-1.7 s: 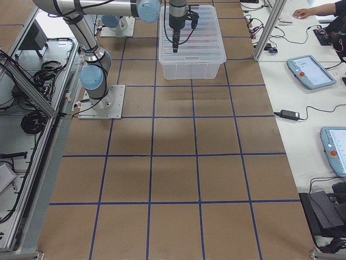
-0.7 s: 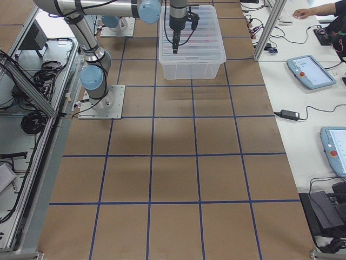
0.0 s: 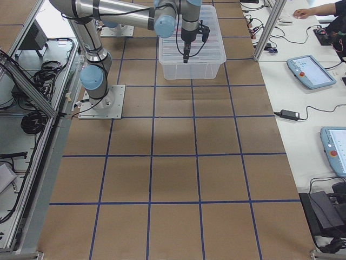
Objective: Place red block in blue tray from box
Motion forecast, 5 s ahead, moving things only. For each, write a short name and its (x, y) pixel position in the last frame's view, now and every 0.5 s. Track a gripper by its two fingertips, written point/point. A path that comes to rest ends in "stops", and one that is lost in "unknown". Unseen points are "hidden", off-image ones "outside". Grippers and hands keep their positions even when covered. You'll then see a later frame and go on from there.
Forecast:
clear plastic box lid: (191, 32) (191, 32) (191, 33) (191, 36) (192, 40) (192, 43) (192, 48) (192, 51) (193, 53) (193, 55) (193, 56)
robot's right gripper: (187, 51)/(185, 62) (195, 55)/(193, 67) (195, 58)/(194, 70) (196, 61)/(195, 72) (196, 67)/(196, 78) (197, 74)/(198, 85) (198, 79)/(200, 90) (198, 83)/(201, 94) (198, 86)/(202, 96) (198, 87)/(203, 98) (199, 90)/(204, 100)

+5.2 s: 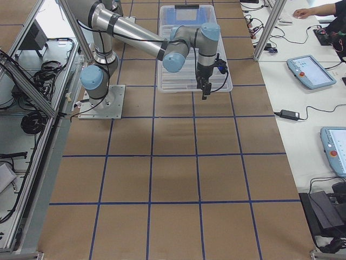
robot's left gripper: outside outside/(186, 2) (187, 12)/(187, 18) (189, 18)/(188, 24) (188, 24)/(187, 31) (187, 29)/(186, 35) (189, 32)/(188, 35) (192, 26)/(192, 28) (194, 8)/(193, 11) outside outside
robot's right gripper: (199, 89)/(204, 99) (202, 82)/(207, 93) (203, 67)/(204, 78) (202, 66)/(203, 78) (202, 66)/(203, 78) (202, 66)/(203, 78) (201, 67)/(202, 79) (201, 67)/(202, 79) (201, 67)/(202, 79) (200, 69)/(201, 81) (199, 73)/(200, 85)

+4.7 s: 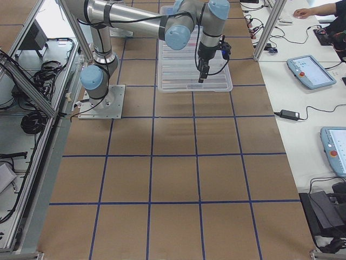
clear plastic box lid: (193, 56) (193, 56) (193, 56) (193, 56) (193, 56) (193, 56) (193, 56) (193, 55) (193, 50) (193, 45) (192, 41)
robot's left gripper: outside (187, 2)/(187, 4) (185, 9)/(185, 11) (185, 2)/(184, 7) outside outside stops
robot's right gripper: (199, 70)/(201, 82) (199, 76)/(200, 89) (197, 84)/(198, 97) (196, 89)/(196, 102) (196, 93)/(196, 106) (195, 94)/(195, 107) (194, 96)/(194, 108) (193, 94)/(194, 107) (194, 88)/(195, 100) (195, 80)/(196, 92) (194, 76)/(194, 88)

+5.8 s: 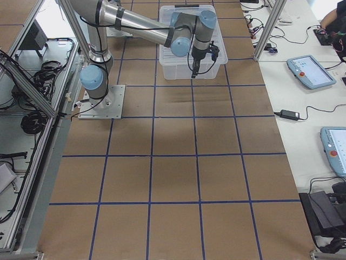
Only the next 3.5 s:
robot's right gripper: (194, 67)/(193, 77) (194, 65)/(193, 75) (194, 63)/(193, 74) (197, 54)/(196, 65) (195, 42)/(193, 53) (191, 34)/(189, 45) (188, 33)/(186, 44) (186, 33)/(185, 44)

